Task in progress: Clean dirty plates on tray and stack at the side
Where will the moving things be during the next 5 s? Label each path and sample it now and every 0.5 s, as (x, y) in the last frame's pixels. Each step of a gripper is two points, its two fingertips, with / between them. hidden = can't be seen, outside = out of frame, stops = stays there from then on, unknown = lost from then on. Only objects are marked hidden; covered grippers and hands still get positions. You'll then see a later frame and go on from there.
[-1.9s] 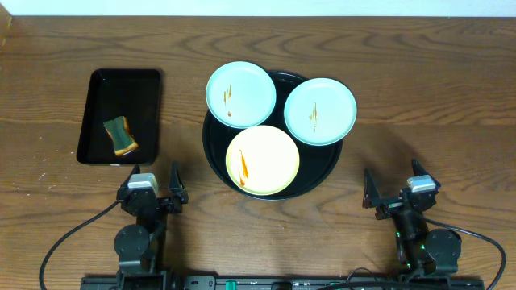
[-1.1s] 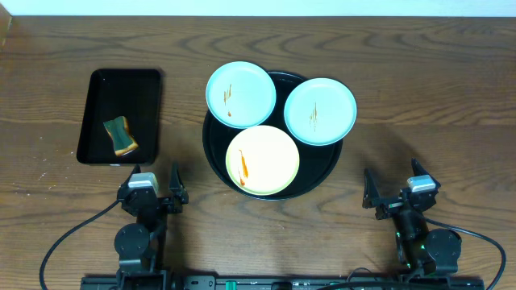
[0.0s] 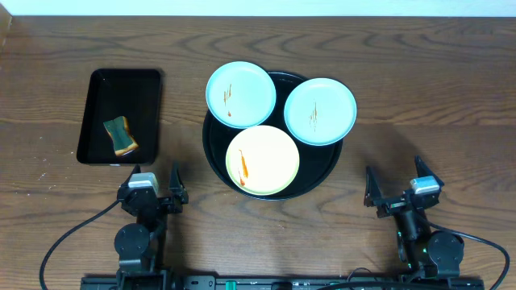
robot's right gripper: (369, 166)/(414, 157) (370, 165)/(415, 156) (370, 164)/(416, 154) (370, 164)/(416, 152) (374, 162)/(423, 150) (375, 162)/(425, 150) (373, 162)/(421, 151) (372, 166)/(417, 160) (372, 167)/(416, 162) (367, 167)/(411, 159) (368, 167)/(409, 160)

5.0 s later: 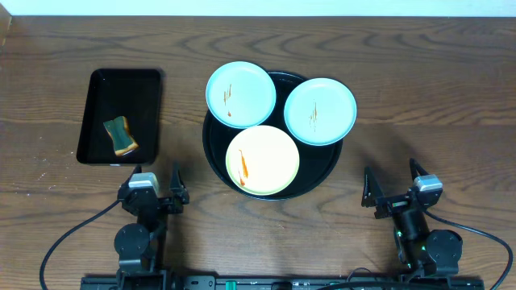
robot's left gripper: (142, 167)/(176, 164) (173, 165)/(200, 169) (174, 165)/(201, 169) (160, 154)/(190, 158) (129, 127)/(163, 121) (102, 125)/(135, 113) (90, 128)/(122, 113) (93, 133)/(124, 117) (100, 139)/(127, 117) (100, 144)/(127, 122) (109, 151)/(133, 128)
robot's right gripper: (368, 167)/(409, 160) (367, 168)/(408, 161) (367, 168)/(408, 162) (367, 168)/(408, 162) (362, 170)/(400, 162) (356, 170)/(395, 151) (341, 126)/(376, 103) (300, 108)/(329, 79) (286, 97)/(316, 75) (264, 97)/(298, 79) (258, 112)/(293, 92)

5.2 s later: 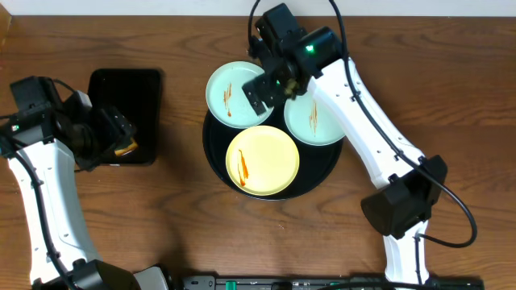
green and orange sponge: (121, 135) (121, 135) (121, 135) (121, 135) (121, 135) (121, 135) (121, 136) (119, 134) (116, 128) (112, 122) (109, 115)
robot's left gripper: (108, 149)/(133, 127) (73, 149)/(99, 125) (81, 147)/(103, 126) (91, 140)/(116, 117) (93, 148)/(121, 130) (103, 144)/(128, 128) (111, 145)/(129, 133) (114, 140)/(123, 135) (115, 135)/(117, 134) (105, 122)/(107, 121) (103, 116)/(105, 115)
robot's right gripper: (250, 100)/(286, 81) (243, 76)/(279, 60) (256, 66)/(292, 54) (256, 78)/(290, 67) stops

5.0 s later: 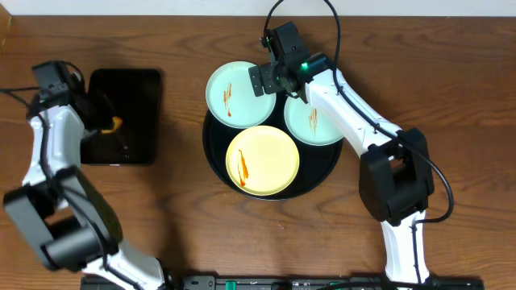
green and orange sponge: (109, 115) (117, 119) (116, 113) (105, 99) (113, 112) (111, 104) (113, 101) (137, 108) (169, 117) (194, 130) (196, 132)
robot's left gripper: (103, 116)/(105, 115) (100, 100)/(102, 99) (121, 124)/(122, 123) (105, 103)/(106, 102) (101, 105)/(103, 105) (122, 125)/(124, 124) (112, 113)/(114, 112) (126, 99)/(128, 98) (179, 127)/(181, 127) (196, 133)/(198, 133) (196, 134)/(198, 134)
robot's right gripper: (255, 79)/(289, 70) (254, 84)/(288, 74) (257, 106)/(290, 97) (258, 115)/(293, 102) (263, 141)/(299, 125) (268, 147)/(305, 133) (266, 154)/(302, 141) (264, 156)/(301, 143) (279, 159)/(316, 150) (282, 165)/(304, 160) (290, 156)/(305, 151)

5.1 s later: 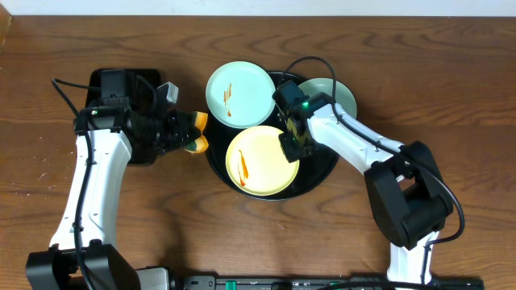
green and orange sponge: (196, 132) (196, 133) (218, 144) (234, 154) (240, 154) (246, 157) (253, 162) (249, 164) (250, 159) (259, 161) (263, 163)
robot's left gripper: (196, 134)/(198, 134) (197, 135)/(198, 134) (217, 145)/(218, 145) (234, 156)/(236, 156) (249, 159)/(250, 159) (246, 157)/(248, 156) (255, 162)/(256, 162) (240, 169)/(242, 169) (229, 160)/(231, 160) (258, 160)/(260, 159) (261, 163)/(263, 163)

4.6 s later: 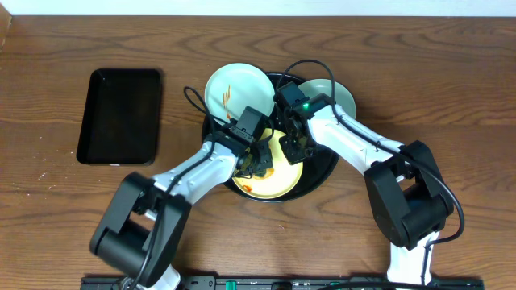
green and orange sponge: (261, 162) (263, 163) (249, 160) (245, 153) (246, 153) (248, 155) (246, 155) (253, 160) (256, 169) (251, 168) hidden
robot's left gripper: (260, 163)/(261, 163) (261, 163)/(262, 163) (238, 161)/(239, 160) (239, 143)/(240, 143) (259, 158)/(261, 157) (243, 156)/(245, 155) (227, 141)/(229, 140) (251, 158)/(253, 157) (254, 175)/(256, 174) (239, 167)/(240, 167) (222, 144)/(223, 144)

